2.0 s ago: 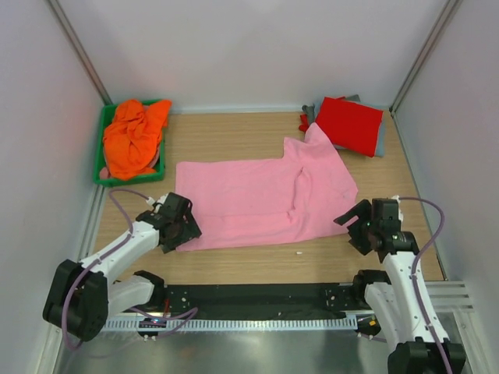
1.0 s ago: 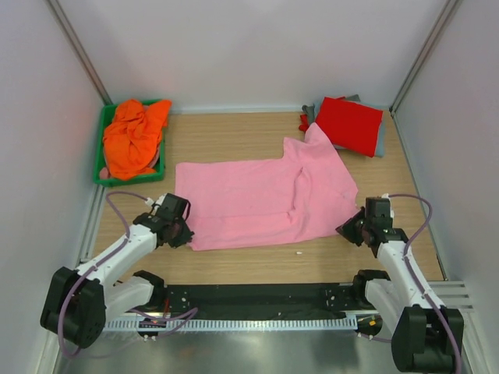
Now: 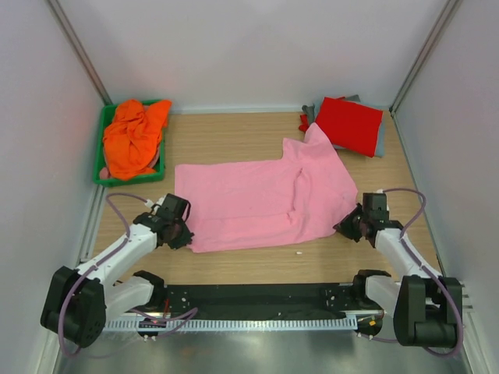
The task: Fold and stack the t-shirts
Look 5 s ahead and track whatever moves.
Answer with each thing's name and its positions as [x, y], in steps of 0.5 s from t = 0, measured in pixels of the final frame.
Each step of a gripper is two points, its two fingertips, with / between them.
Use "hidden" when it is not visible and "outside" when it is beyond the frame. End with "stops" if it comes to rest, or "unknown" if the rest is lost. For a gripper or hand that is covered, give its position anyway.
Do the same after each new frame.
pink t-shirt: [269, 198] [272, 206] [270, 221] [270, 224] stops
robot's left gripper: [188, 242]/[189, 242] [186, 241]/[187, 240] [158, 257]/[183, 239] [162, 225]/[190, 216] [165, 219]/[192, 210] [165, 219]/[192, 210] [165, 219]/[192, 210] [174, 202]/[198, 194] [183, 178]/[204, 169] [189, 185]/[204, 180] [199, 180]/[199, 180]
robot's right gripper: [335, 227]/[335, 227] [345, 235]/[345, 235] [338, 233]/[352, 251] [332, 169]/[347, 181] [309, 141]/[327, 145] [313, 149]/[320, 150] [318, 157]/[318, 157] [332, 156]/[332, 156] [359, 168]/[360, 168] [356, 167]/[356, 167] [353, 168]/[353, 168]

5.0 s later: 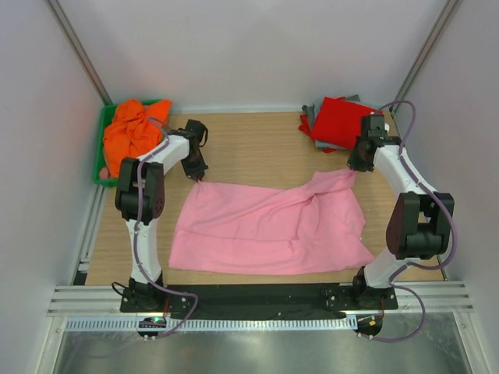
pink t-shirt: [272, 227] [275, 217] [272, 219] [270, 228] [269, 233] [269, 235] [268, 236] [262, 233] [244, 217] [244, 209] [246, 206]
robot's left gripper: [199, 180]/[199, 180] [191, 171]/[192, 171] [183, 177]/[183, 177] [177, 194]/[177, 194] [173, 200]/[173, 200] [166, 211]/[170, 210] [152, 208]/[177, 202] [183, 221]/[204, 216] [191, 246]/[212, 240] [236, 272]/[258, 267] [225, 232]/[254, 229]
robot's right gripper: [353, 168]/[354, 168] [345, 143]/[345, 143] [338, 152]/[339, 153] [354, 188]/[354, 188] [365, 197]/[365, 197] [361, 210]/[363, 212] [352, 200]/[365, 221] [313, 211]/[328, 227] [264, 159]/[282, 169] [234, 136]/[251, 143] [248, 121]/[269, 125]

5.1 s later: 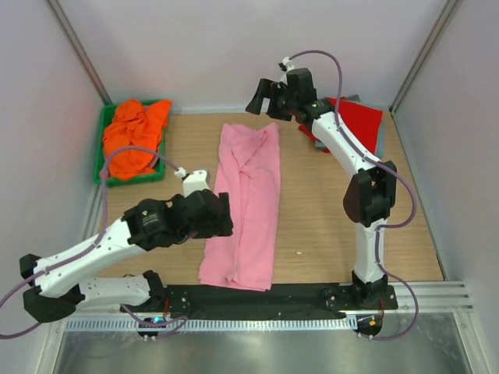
pink t-shirt: [246, 206] [246, 206] [246, 206] [246, 206] [246, 206] [246, 206] [247, 205] [253, 192] [263, 187] stops
robot's left gripper: [201, 225]/[232, 223] [163, 220]/[195, 221] [163, 217]/[194, 219] [162, 217]/[193, 219] [160, 216]/[192, 218] [168, 218]/[200, 219] [207, 242]/[233, 243] [230, 222]/[254, 220] [238, 237]/[262, 232] [212, 253]/[235, 247] [224, 260]/[242, 254]
robot's right gripper: [245, 111]/[267, 115] [225, 154]/[241, 153] [230, 151]/[244, 149] [236, 152]/[239, 152] [252, 155]/[252, 155] [263, 179]/[285, 178] [254, 166]/[272, 168] [259, 137]/[274, 142] [257, 137]/[275, 139] [295, 173]/[316, 179] [304, 239]/[319, 246]

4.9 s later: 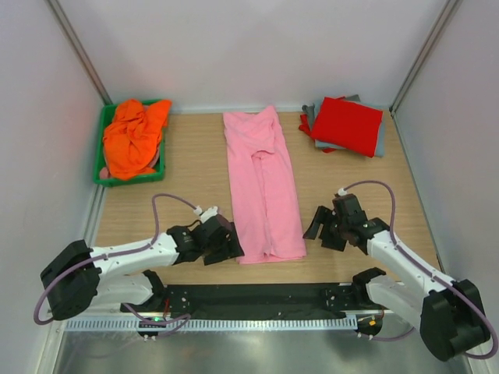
pink t-shirt: [264, 187] [263, 187] [263, 187] [262, 192] [258, 187] [257, 171] [258, 168] [257, 166] stops
robot's left gripper: [223, 258]/[243, 252] [235, 260]/[252, 255] [243, 261]/[246, 259] [236, 264]/[236, 264] [230, 249]/[230, 248] [223, 213]/[223, 213] [231, 190]/[231, 190] [230, 179]/[230, 179] [218, 163]/[236, 160] [218, 202]/[227, 199] [236, 199]/[236, 199]
robot's right gripper: [304, 236]/[321, 244] [298, 245]/[308, 250] [302, 254]/[304, 255] [301, 261]/[301, 261] [294, 240]/[294, 240] [289, 200]/[289, 200] [294, 182]/[294, 182] [288, 171]/[288, 171] [280, 155]/[300, 157] [286, 196]/[306, 200] [283, 205]/[299, 210]

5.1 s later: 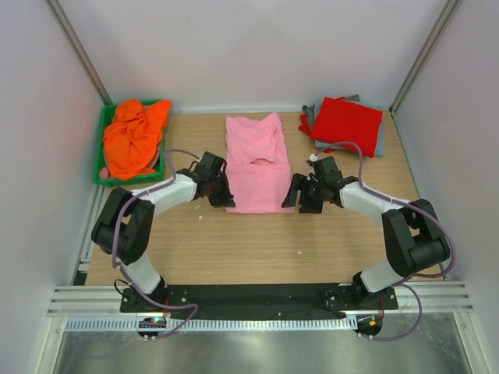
pink t-shirt: [258, 164] [257, 166] [255, 167] [255, 167] [255, 167] [256, 171] [262, 197] [261, 207] [260, 208] [259, 201] [259, 200]
robot's left gripper: [234, 204]/[234, 204] [221, 211]/[237, 205] [215, 215]/[231, 210] [217, 218]/[232, 213] [223, 214]/[229, 212] [226, 214]/[226, 214] [231, 241]/[231, 241] [221, 233]/[221, 233] [218, 205]/[218, 205] [224, 172]/[229, 170] [210, 163]/[227, 154]
robot's right gripper: [283, 205]/[299, 210] [283, 203]/[301, 208] [284, 210]/[302, 215] [283, 211]/[288, 213] [285, 213]/[286, 214] [286, 216]/[286, 216] [301, 234]/[301, 234] [307, 231]/[307, 231] [300, 208]/[301, 208] [289, 170]/[303, 176] [289, 149]/[310, 158]

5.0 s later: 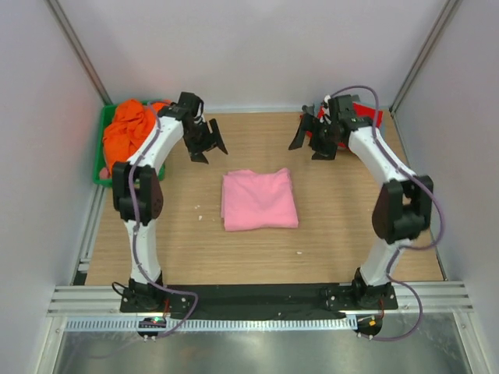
pink t-shirt: [259, 200] [259, 200] [259, 200] [260, 198] [275, 178] [296, 147] [315, 120] [333, 108] [343, 110] [346, 120] [347, 124]
robot's left gripper: [210, 162]/[227, 153] [194, 200]/[212, 192] [180, 215]/[200, 210] [172, 213]/[193, 208] [168, 217]/[189, 211] stops
robot's right gripper: [290, 149]/[311, 158] [289, 186]/[310, 193] [283, 179]/[293, 183] [282, 183]/[282, 183] [291, 149]/[291, 149] [305, 120]/[306, 120] [322, 91]/[322, 91] [351, 76]/[351, 77] [359, 84]/[359, 85] [378, 100]/[378, 100] [377, 107]/[378, 109]

